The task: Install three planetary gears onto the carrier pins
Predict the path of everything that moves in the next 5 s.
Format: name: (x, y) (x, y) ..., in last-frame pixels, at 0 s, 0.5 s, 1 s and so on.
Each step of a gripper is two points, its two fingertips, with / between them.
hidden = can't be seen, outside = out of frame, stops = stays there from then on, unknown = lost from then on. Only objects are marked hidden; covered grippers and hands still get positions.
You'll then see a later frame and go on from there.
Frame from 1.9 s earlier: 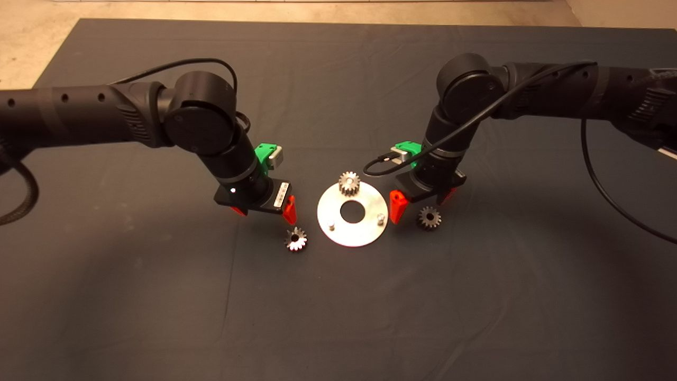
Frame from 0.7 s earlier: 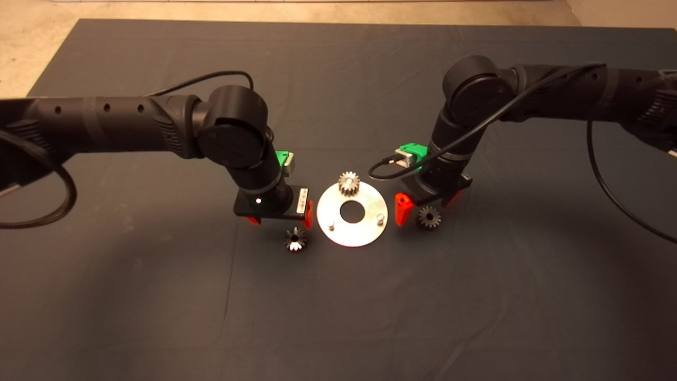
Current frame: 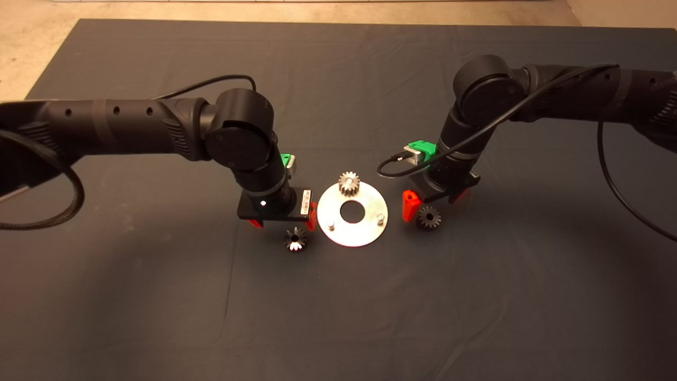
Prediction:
robot's left gripper: (267, 228)/(309, 227) (267, 231)/(308, 230) (268, 236)/(309, 235) (269, 235)/(310, 235) (269, 240)/(310, 239) (279, 238)/(319, 236) (280, 244)/(319, 242) (279, 243)/(318, 243) (273, 243)/(310, 244) (283, 245)/(317, 246) (286, 245)/(316, 247)

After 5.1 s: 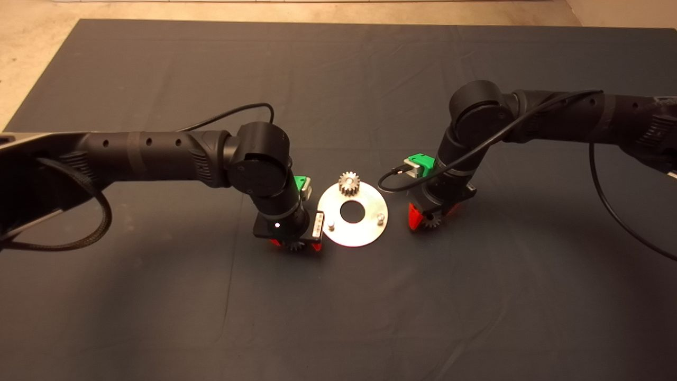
small metal gear: (296, 239) (296, 239) (296, 239) (296, 239) (296, 239) (296, 239) (296, 239) (296, 240) (293, 235) (289, 226) (288, 223)
small metal gear: (429, 217) (430, 217) (431, 217) (433, 217) (434, 217) (435, 217) (436, 217) (436, 217) (436, 214) (437, 208) (436, 198)
robot's left gripper: (286, 245)/(316, 247) (287, 245)/(315, 246) (288, 245)/(313, 246) (288, 245)/(311, 246) (289, 245)/(310, 246) (289, 245)/(309, 246) (290, 245)/(307, 246) (290, 245)/(305, 246) (286, 242)/(300, 243) (282, 223)/(297, 225) (282, 226)/(297, 228)
robot's right gripper: (415, 225)/(442, 215) (417, 224)/(440, 215) (419, 224)/(440, 216) (422, 223)/(440, 216) (424, 222)/(440, 217) (426, 222)/(442, 217) (427, 223)/(442, 217) (427, 223)/(441, 218) (427, 223)/(441, 218) (428, 219)/(442, 214) (428, 201)/(443, 196)

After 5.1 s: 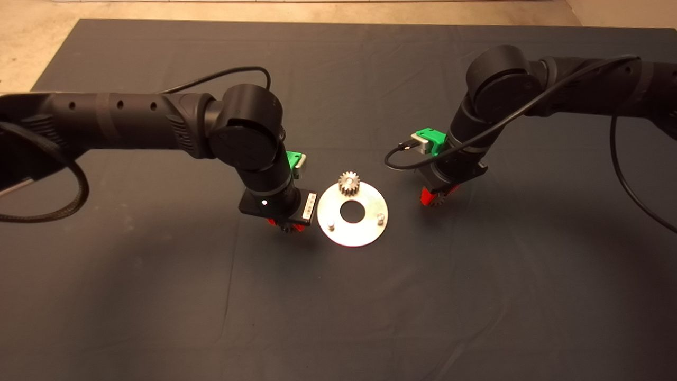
small metal gear: (288, 223) (287, 225) (296, 223) (304, 222) (310, 220) (312, 220) (314, 220) stops
small metal gear: (436, 197) (430, 199) (425, 200) (420, 200) (414, 201) (411, 202) (408, 204) (405, 206) (402, 208) (396, 211) (394, 212)
robot's left gripper: (282, 226)/(297, 228) (283, 229)/(299, 230) (296, 228)/(311, 227) (298, 223)/(313, 221) (307, 226)/(321, 223) (309, 227)/(324, 224) (314, 227)/(329, 223) stops
robot's right gripper: (428, 201)/(442, 195) (421, 203)/(435, 197) (418, 204)/(432, 198) (412, 205)/(426, 199) (408, 205)/(422, 199) (405, 206)/(419, 200) (401, 208)/(415, 201) (399, 209)/(412, 202) (396, 211)/(409, 203) (392, 213)/(405, 205) (389, 214)/(403, 206)

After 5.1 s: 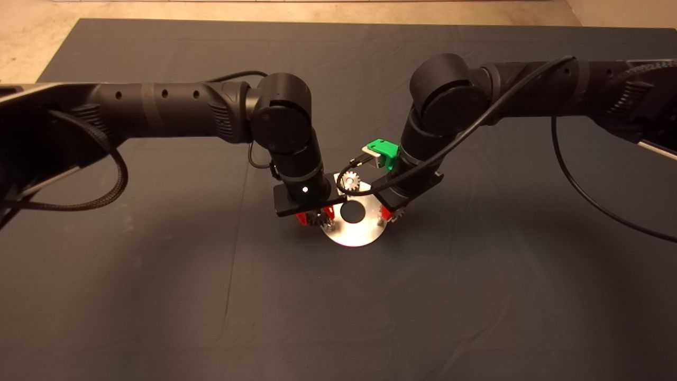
small metal gear: (394, 212) (394, 209) (395, 208) (403, 201) (413, 192) (420, 188) (424, 187) (424, 187) (424, 187) (426, 185) (434, 183)
robot's right gripper: (388, 215)/(401, 206) (388, 212)/(402, 204) (389, 211)/(402, 203) (395, 208)/(409, 201) (409, 197)/(422, 191) (416, 191)/(430, 185) (416, 191)/(430, 185) (416, 191)/(430, 185) (416, 191)/(430, 185) (417, 190)/(431, 184) (428, 187)/(442, 181)

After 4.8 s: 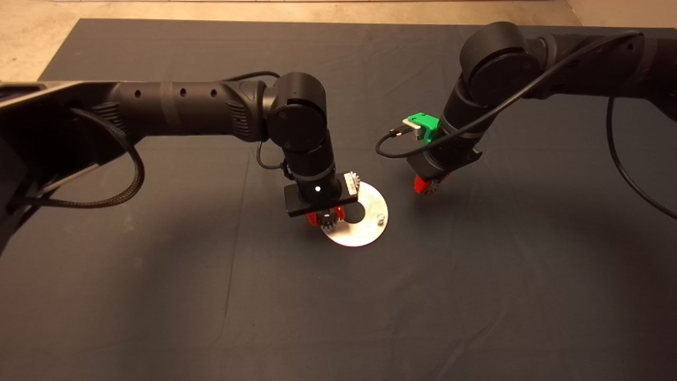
small metal gear: (429, 184) (442, 182) (444, 182) (445, 183) (445, 182) (445, 182) (447, 183) (460, 188) (472, 194) (477, 201) (479, 202)
robot's right gripper: (421, 189)/(435, 183) (437, 185)/(451, 180) (439, 186)/(453, 181) (439, 187)/(453, 182) (438, 187)/(453, 182) (438, 187)/(453, 182) (439, 187)/(454, 182) (450, 191)/(464, 186) (468, 199)/(483, 193) (473, 207)/(487, 201) (474, 208)/(488, 202)

